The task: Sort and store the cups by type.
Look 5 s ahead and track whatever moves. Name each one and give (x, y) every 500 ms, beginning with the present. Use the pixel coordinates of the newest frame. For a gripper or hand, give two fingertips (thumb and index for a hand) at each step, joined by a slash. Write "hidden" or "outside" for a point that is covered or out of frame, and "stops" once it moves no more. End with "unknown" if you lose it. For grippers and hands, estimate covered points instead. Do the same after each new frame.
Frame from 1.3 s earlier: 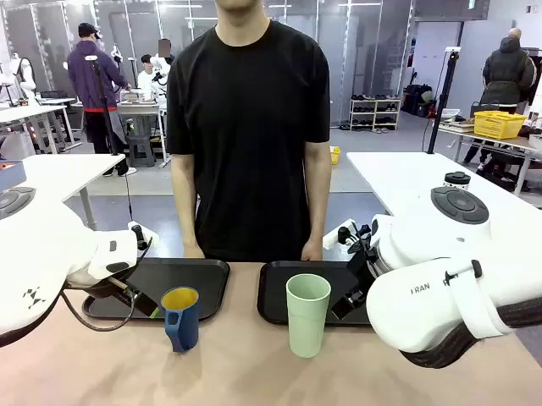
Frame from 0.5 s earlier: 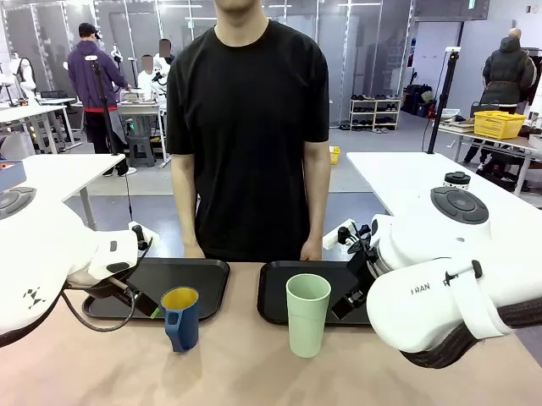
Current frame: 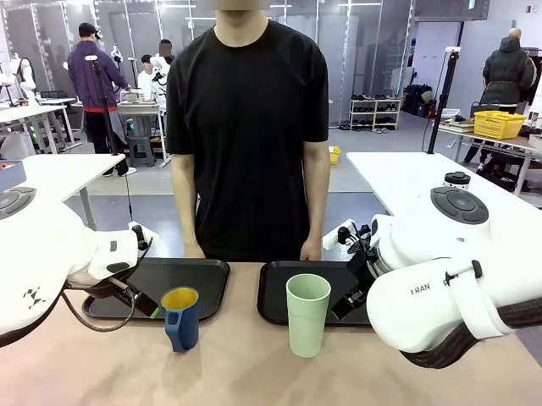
hand on the left: (204, 266)/(197, 277) (204, 266)/(197, 277) (204, 266)/(197, 277) (204, 266)/(197, 277) (204, 266)/(197, 277) (204, 266)/(197, 277) (204, 266)/(197, 277) (203, 266)/(197, 277) (194, 266)/(187, 277) (183, 266)/(176, 277) (187, 266)/(180, 277)
hand on the right: (301, 266)/(307, 277) (300, 266)/(307, 277) (300, 266)/(307, 277) (300, 266)/(307, 277) (300, 266)/(307, 277) (299, 266)/(306, 277) (298, 266)/(305, 277) (282, 165)/(289, 177) (274, 170)/(286, 188) (269, 207)/(287, 233) (270, 225)/(290, 255)
robot's left gripper: (154, 313)/(127, 294) (153, 312)/(126, 293) (151, 278)/(123, 259) (149, 256)/(119, 232) (144, 254)/(113, 231) (105, 263)/(72, 250) (93, 282)/(59, 276) stops
robot's right gripper: (365, 292)/(337, 313) (366, 291)/(338, 312) (377, 257)/(345, 280) (397, 218)/(359, 247) (407, 223)/(369, 251) (459, 243)/(418, 258) (461, 276)/(422, 284) stops

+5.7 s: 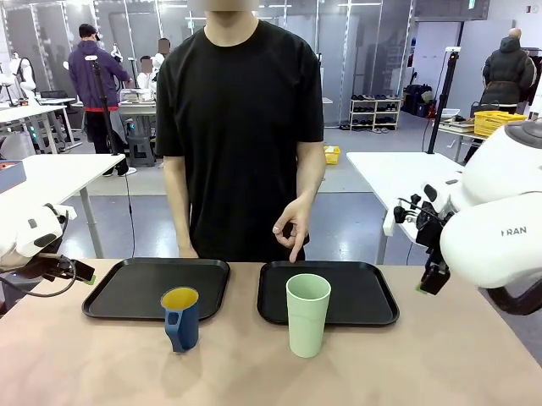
robot's right gripper: (431, 255)/(421, 288) (426, 258)/(434, 294) (425, 259)/(436, 296) (400, 275)/(413, 311) (373, 287)/(386, 324) (358, 287)/(369, 324) (348, 284)/(360, 318) (347, 285)/(358, 317) (346, 285)/(358, 317) (334, 288)/(351, 317) (323, 292)/(342, 321)

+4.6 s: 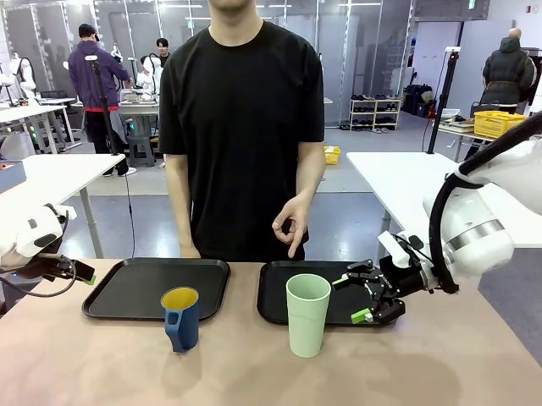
light green cup: (307, 315) (307, 315) (307, 315) (306, 315) (304, 315) (302, 315) (302, 316) (302, 316) (302, 316) (302, 304) (305, 279)
hand on the right: (274, 227)/(290, 257) (273, 227)/(289, 258) (272, 228)/(288, 258) (272, 228)/(288, 259) (272, 229)/(288, 259) (273, 229)/(288, 260) (273, 230)/(289, 261) (273, 230)/(285, 253) (274, 229)/(279, 239) (300, 261)/(307, 271) (299, 261)/(306, 271)
robot's right gripper: (333, 289)/(350, 318) (321, 293)/(340, 322) (311, 296)/(330, 325) (302, 296)/(322, 325) (295, 298)/(315, 326) (288, 301)/(311, 329) (285, 304)/(309, 332) (283, 307)/(307, 333) (284, 314)/(299, 330) (284, 295)/(304, 317) (289, 270)/(304, 293)

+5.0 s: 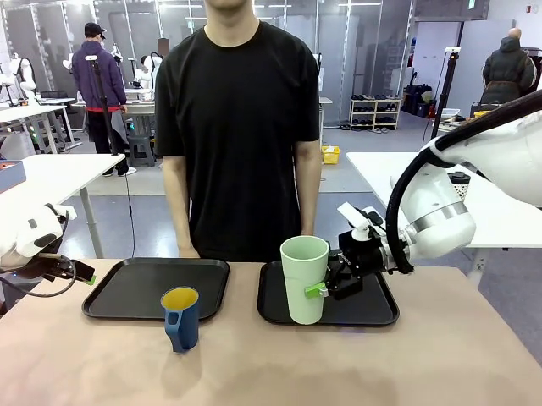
light green cup: (305, 279) (305, 279) (305, 280) (306, 280) (306, 280) (306, 279) (324, 259) (342, 239) (340, 241) (335, 249) (332, 255)
hand on the left: (200, 266)/(193, 277) (199, 266)/(192, 277) (197, 266)/(191, 277) (194, 266)/(188, 277) (184, 266)/(177, 277) (185, 266)/(179, 277) (192, 266)/(185, 277) (198, 266)/(191, 277) stops
hand on the right: (299, 261)/(306, 271) (289, 217)/(296, 228) (279, 174)/(286, 186) (271, 149)/(279, 164) (269, 197)/(283, 223) (269, 210)/(284, 238) stops
robot's right gripper: (289, 270)/(304, 293) (290, 271)/(303, 294) (290, 271)/(303, 294) (290, 271)/(303, 294) (290, 271)/(303, 294) (290, 271)/(304, 293) (308, 252)/(317, 272) (331, 228)/(334, 246) (332, 230)/(332, 246) (325, 241)/(324, 257) (321, 250)/(320, 265)

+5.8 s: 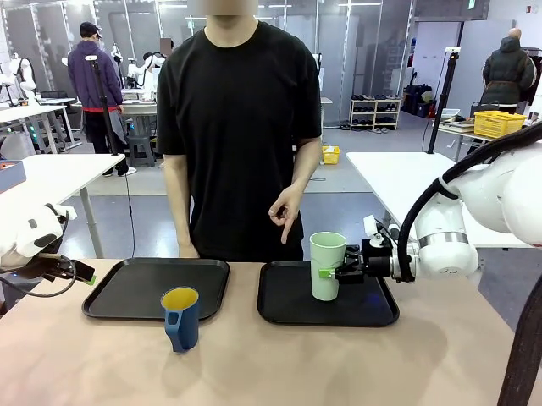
hand on the left: (200, 266)/(193, 277) (200, 266)/(193, 277) (201, 266)/(194, 277) (201, 266)/(194, 277) (200, 266)/(193, 277) (199, 266)/(192, 277) (198, 266)/(191, 277) (199, 266)/(192, 277) (199, 266)/(192, 277) (197, 207)/(182, 211) (202, 215)/(185, 231)
hand on the right: (271, 213)/(284, 243) (273, 218)/(279, 233) (294, 248)/(299, 258) (295, 261)/(303, 271) (294, 262)/(302, 272) (293, 262)/(302, 272) (293, 262)/(302, 272) (292, 262)/(301, 272) (292, 262)/(301, 272) (293, 261)/(302, 271) (291, 256)/(299, 264)
robot's right gripper: (319, 257)/(318, 272) (320, 258)/(319, 274) (324, 260)/(322, 276) (331, 267)/(331, 282) (361, 273)/(357, 287) (402, 264)/(389, 277) (406, 265)/(391, 277) (406, 266)/(392, 278) (406, 266)/(391, 278) (406, 266)/(392, 278) (427, 274)/(419, 299)

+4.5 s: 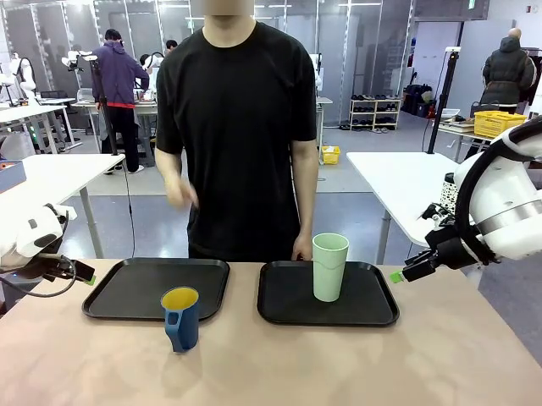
hand on the left: (197, 207)/(182, 211) (202, 215)/(185, 231) (206, 223)/(187, 251) (212, 227)/(191, 257) (214, 229)/(192, 260) (213, 230)/(191, 261) (212, 231)/(189, 261) (214, 233)/(191, 263) (218, 233)/(195, 263) stops
hand on the right: (293, 261)/(302, 271) (291, 256)/(299, 264) (290, 251)/(296, 256) (295, 258)/(302, 265) (299, 261)/(306, 270) (298, 262)/(305, 271) (300, 262)/(307, 272) (304, 262)/(311, 272) (308, 262)/(315, 272) stops
robot's left gripper: (91, 281)/(57, 275) (91, 281)/(57, 275) (92, 281)/(57, 275) (92, 281)/(57, 275) (77, 279)/(47, 264) (65, 304)/(59, 275) (67, 303)/(59, 274) (88, 313)/(97, 279) (100, 322)/(116, 291) (102, 322)/(117, 290) (117, 328)/(131, 295)
robot's right gripper: (406, 266)/(392, 278) (427, 274)/(419, 299) stops

